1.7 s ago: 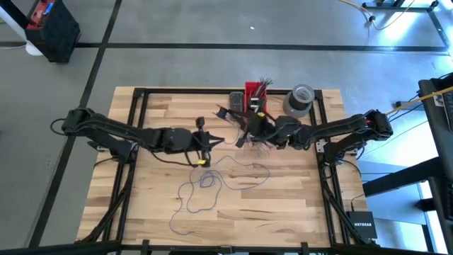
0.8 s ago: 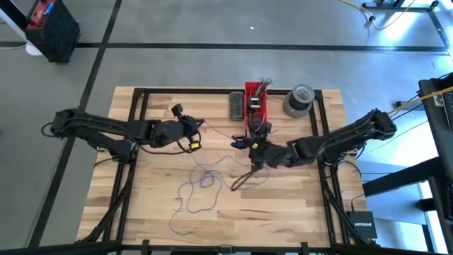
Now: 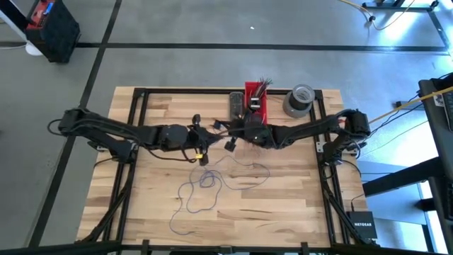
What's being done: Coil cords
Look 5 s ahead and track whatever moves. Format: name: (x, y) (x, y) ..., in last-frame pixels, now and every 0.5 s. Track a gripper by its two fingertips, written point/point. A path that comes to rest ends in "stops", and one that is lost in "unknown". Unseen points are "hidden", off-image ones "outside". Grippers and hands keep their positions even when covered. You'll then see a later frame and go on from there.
small spool with blue cord wound on it: (217, 125) (212, 122) (213, 124) (215, 128) (216, 129) (217, 128) (216, 125) (221, 122) (231, 138) (225, 137) (221, 135)
robot's left gripper: (222, 138)/(222, 138) (225, 137)/(225, 137) (223, 135)/(223, 135) (227, 138)/(227, 138) (220, 132)/(220, 132) (208, 125)/(208, 125) (218, 140)/(218, 141) (214, 129)/(215, 129) (208, 124)/(208, 124) (213, 129)/(214, 129) (221, 135)/(221, 135)
robot's right gripper: (221, 122)/(221, 122) (214, 122)/(215, 122) (221, 113)/(222, 113) (223, 117)/(223, 116) (220, 126)/(220, 126) (221, 127)/(221, 126) (221, 121)/(221, 120) (228, 120)/(228, 119) (238, 136)/(238, 135) (229, 132)/(229, 131) (221, 124)/(221, 124)

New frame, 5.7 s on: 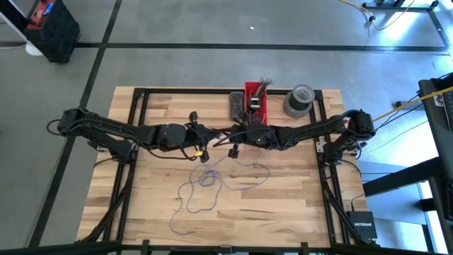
small spool with blue cord wound on it: (214, 132) (213, 127) (213, 122) (222, 118) (233, 108) (235, 119) (234, 133) (232, 141) (222, 136) (211, 129) (210, 133)
robot's left gripper: (221, 132)/(221, 133) (226, 140)/(226, 141) (225, 137)/(225, 137) (224, 134)/(224, 134) (223, 135)/(223, 135) (218, 133)/(218, 133) (210, 127)/(210, 127) (207, 126)/(207, 126) (214, 132)/(214, 132) (220, 138)/(220, 138) (215, 129)/(215, 129)
robot's right gripper: (219, 130)/(219, 130) (217, 125)/(217, 124) (218, 119)/(218, 119) (229, 116)/(229, 115) (242, 104)/(243, 104) (242, 110)/(243, 109) (240, 131)/(240, 130) (233, 138)/(233, 138) (225, 132)/(225, 132) (214, 125)/(214, 125) (215, 133)/(215, 133)

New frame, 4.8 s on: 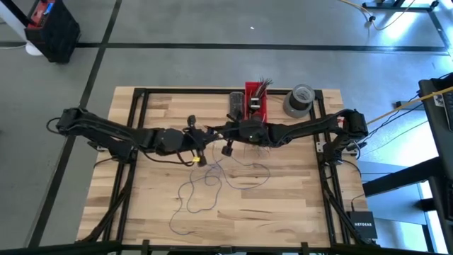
small spool with blue cord wound on it: (210, 131) (210, 135) (206, 130) (207, 126) (214, 119) (212, 119) (218, 126) (231, 137) (239, 143) stops
robot's left gripper: (218, 136)/(218, 136) (222, 136)/(222, 136) (225, 145)/(225, 145) (224, 144)/(224, 144) (225, 142)/(225, 142) (228, 140)/(228, 140) (225, 137)/(225, 137) (218, 141)/(218, 141) (214, 138)/(214, 138) (222, 143)/(223, 149) (240, 156)/(239, 163)
robot's right gripper: (214, 128)/(214, 128) (212, 133)/(212, 132) (210, 126)/(210, 126) (211, 123)/(212, 122) (219, 114)/(220, 113) (219, 110)/(220, 109) (218, 121)/(218, 121) (234, 137)/(234, 136) (247, 135)/(247, 134) stops

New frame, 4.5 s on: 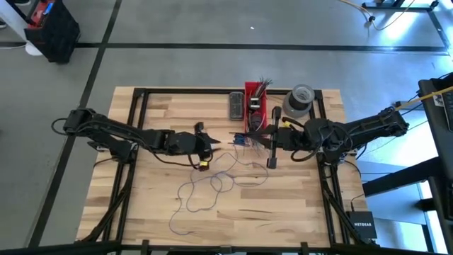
thin blue cord: (217, 184) (217, 184) (217, 184) (213, 178) (210, 176) (211, 177) (212, 177) (213, 176) (214, 175) stops
small spool with blue cord wound on it: (239, 140) (239, 140) (239, 140) (239, 143) (229, 142) (222, 139) (217, 136) (217, 132) (220, 128) (227, 118) (232, 104)
robot's left gripper: (222, 143)/(223, 149) (240, 156)/(239, 163) (240, 159)/(240, 160) (209, 139)/(209, 139) (206, 144)/(206, 144) (217, 145)/(217, 145) (223, 149)/(223, 150) (225, 147)/(225, 147) (226, 144)/(226, 144) stops
robot's right gripper: (245, 134)/(245, 134) (245, 135)/(245, 135) (245, 135)/(245, 134) (243, 139)/(243, 138) (232, 138)/(232, 138) (224, 131)/(224, 131) (218, 132)/(218, 131) (217, 126)/(217, 126) (225, 123)/(225, 123) (234, 113)/(234, 113) (241, 99)/(241, 99)

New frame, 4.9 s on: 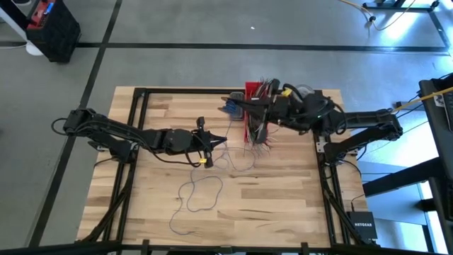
small spool with blue cord wound on it: (231, 106) (237, 97) (243, 89) (260, 65) (249, 91) (237, 104) (237, 119) (237, 135) (237, 142) stops
robot's left gripper: (226, 142)/(226, 143) (225, 142)/(225, 142) (224, 146)/(224, 147) (222, 147)/(222, 147) (222, 147)/(222, 147) (219, 147)/(219, 149) (215, 145)/(215, 152) (236, 147)/(236, 154) (245, 150)/(245, 157) (243, 147)/(243, 154) (236, 146)/(236, 146)
robot's right gripper: (240, 100)/(240, 99) (242, 97)/(242, 97) (255, 80)/(255, 80) (275, 57)/(275, 56) (254, 87)/(254, 87) (243, 99)/(243, 99) (240, 113)/(240, 113) (241, 136)/(241, 135) (241, 139)/(241, 138) (242, 133)/(242, 133) (243, 141)/(243, 140)

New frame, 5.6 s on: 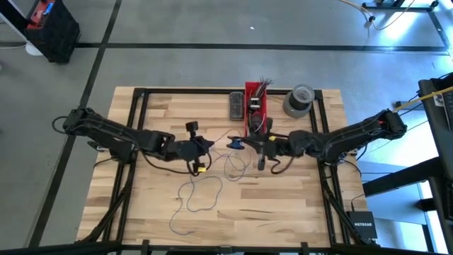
small spool with blue cord wound on it: (236, 143) (230, 137) (223, 132) (234, 122) (253, 105) (243, 131) (240, 140) (237, 140) (234, 127) (233, 120) (233, 124)
robot's left gripper: (213, 143)/(213, 143) (220, 148)/(220, 148) (231, 146)/(231, 146) (233, 139)/(233, 139) (232, 140)/(232, 140) (217, 131)/(218, 131) (203, 127)/(203, 127) (201, 128)/(202, 128) (197, 126)/(197, 126) (204, 128)/(204, 128) (215, 131)/(216, 131)
robot's right gripper: (240, 138)/(240, 138) (236, 130)/(236, 129) (227, 128)/(227, 128) (234, 119)/(234, 119) (262, 102)/(262, 102) (248, 126)/(248, 126) (242, 136)/(242, 135) (239, 136)/(239, 136) (240, 122)/(240, 122) (240, 117)/(240, 116) (240, 125)/(240, 125)

